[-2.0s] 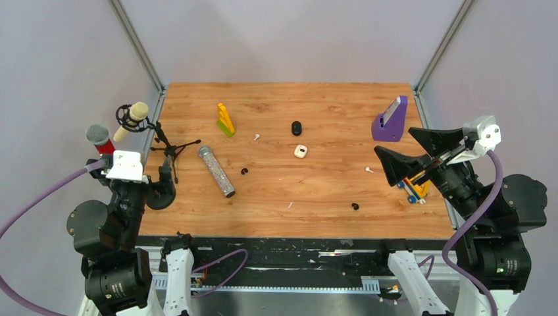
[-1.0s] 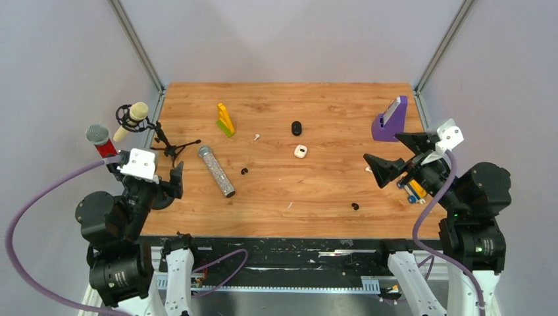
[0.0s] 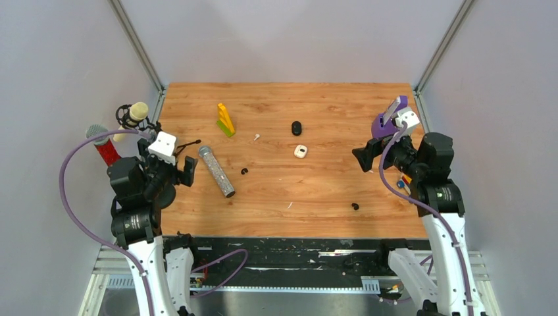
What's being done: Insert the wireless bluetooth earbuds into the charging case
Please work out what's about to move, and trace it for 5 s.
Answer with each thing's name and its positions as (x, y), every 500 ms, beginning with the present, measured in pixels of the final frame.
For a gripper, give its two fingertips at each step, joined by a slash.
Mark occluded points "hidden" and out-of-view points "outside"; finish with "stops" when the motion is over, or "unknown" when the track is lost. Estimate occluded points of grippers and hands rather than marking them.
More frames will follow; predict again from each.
robot's left gripper: (168, 148)/(196, 158) (170, 144)/(196, 153) (177, 133)/(202, 143) (209, 133)/(228, 149) (230, 126)/(246, 146) (243, 126)/(256, 146) (245, 127)/(259, 145) stops
robot's right gripper: (353, 150)/(378, 138) (351, 151)/(375, 142) (348, 154)/(371, 145) (342, 158)/(363, 147) (316, 161)/(333, 145) (312, 156)/(326, 138) (306, 155)/(319, 136) (302, 157)/(315, 138) (301, 154)/(314, 135) (302, 158)/(315, 141) (301, 159)/(314, 142)

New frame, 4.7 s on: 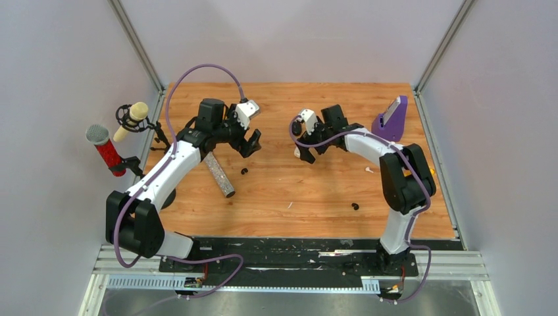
robot's left gripper: (246, 130)/(261, 147) (247, 131)/(261, 148) (247, 132)/(261, 148) (247, 132)/(261, 148) (247, 132)/(261, 148) (246, 130)/(261, 145) (268, 113)/(281, 124) (286, 123)/(291, 124) (299, 135)/(304, 137) (303, 141)/(307, 143) (302, 141)/(308, 143)
robot's right gripper: (301, 158)/(314, 142) (301, 158)/(313, 141) (298, 160)/(309, 143) (297, 161)/(305, 146) (299, 159)/(304, 149) (302, 153)/(308, 142) (310, 144)/(317, 130) (310, 148)/(317, 133) (306, 149)/(313, 134) stops

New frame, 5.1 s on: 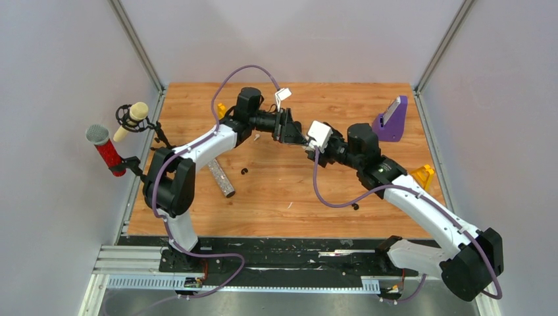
white charging case: (309, 145) (306, 144) (304, 143) (304, 142) (304, 142) (304, 142) (304, 142) (304, 141) (298, 135) (285, 136) (278, 142)
robot's left gripper: (302, 141)/(308, 143) (296, 136)/(302, 137) (295, 134)/(301, 135) (292, 128)/(297, 129) (302, 137)/(304, 138) (304, 140)/(306, 141) (305, 142)/(305, 142) (304, 140)/(304, 140) (294, 132)/(294, 132) (281, 133)/(281, 133) (275, 139)/(275, 139)
robot's right gripper: (306, 151)/(313, 135) (306, 152)/(313, 137) (305, 151)/(312, 136) (305, 152)/(313, 136) (305, 152)/(313, 136) (305, 152)/(313, 137) (305, 152)/(312, 136) (301, 158)/(315, 131) (306, 153)/(320, 126) (322, 147)/(339, 123) (341, 139)/(362, 121)

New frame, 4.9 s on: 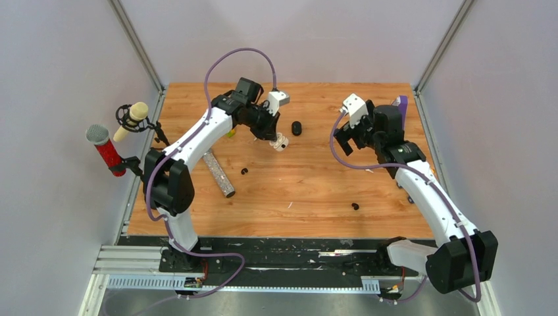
white charging case: (278, 141) (274, 144) (274, 150) (281, 157) (285, 163) (290, 168) stops
robot's left gripper: (276, 139)/(276, 139) (270, 141)/(271, 141) (270, 145)/(271, 146) (278, 154)/(278, 154) (282, 159)/(282, 159) (287, 164)/(287, 164) stops
robot's right gripper: (339, 139)/(360, 120) (355, 140)/(379, 126) (363, 148)/(387, 136) (362, 156)/(384, 143) (359, 164)/(379, 153) (356, 161)/(376, 151) (355, 160)/(370, 152) (349, 159)/(365, 151) (346, 150)/(366, 137) (354, 165)/(371, 157) (360, 172)/(372, 165)

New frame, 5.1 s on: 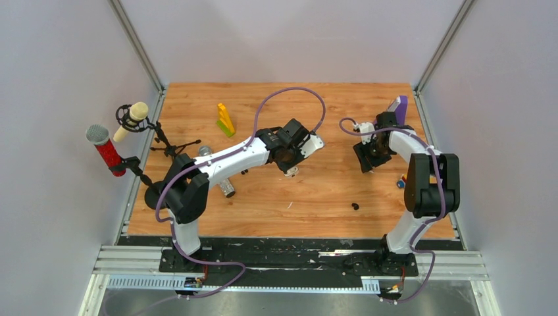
white charging case: (291, 169) (291, 169) (291, 169) (291, 169) (291, 169) (291, 169) (291, 169) (291, 167) (291, 162) (291, 157) (291, 152)
robot's left gripper: (288, 166)/(288, 167) (288, 166)/(288, 167) (288, 166)/(288, 167) (288, 166)/(288, 167) (288, 166)/(288, 166) (288, 166)/(288, 166) (288, 166)/(288, 166) (288, 166)/(288, 166) (288, 166)/(289, 167) (288, 166)/(288, 166) (283, 153)/(284, 153)
robot's right gripper: (363, 171)/(373, 166) (366, 170)/(373, 167) (364, 171)/(371, 167) (361, 171)/(369, 167) (365, 171)/(371, 167) (365, 170)/(370, 167) (367, 170)/(371, 168) (367, 170)/(370, 167) (360, 159)/(362, 157) (342, 154)/(345, 151) (338, 149)/(340, 146)

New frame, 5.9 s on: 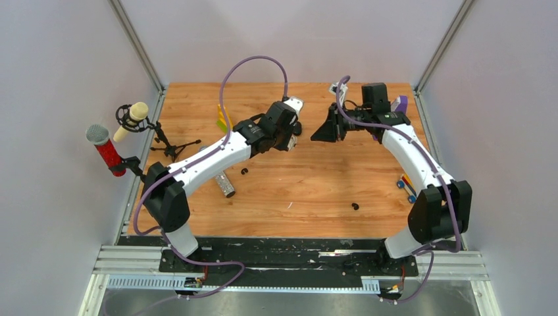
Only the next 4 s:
robot's right gripper: (312, 137)/(313, 136) (304, 133)/(305, 132) (296, 133)/(298, 133) (293, 135)/(294, 135) stops

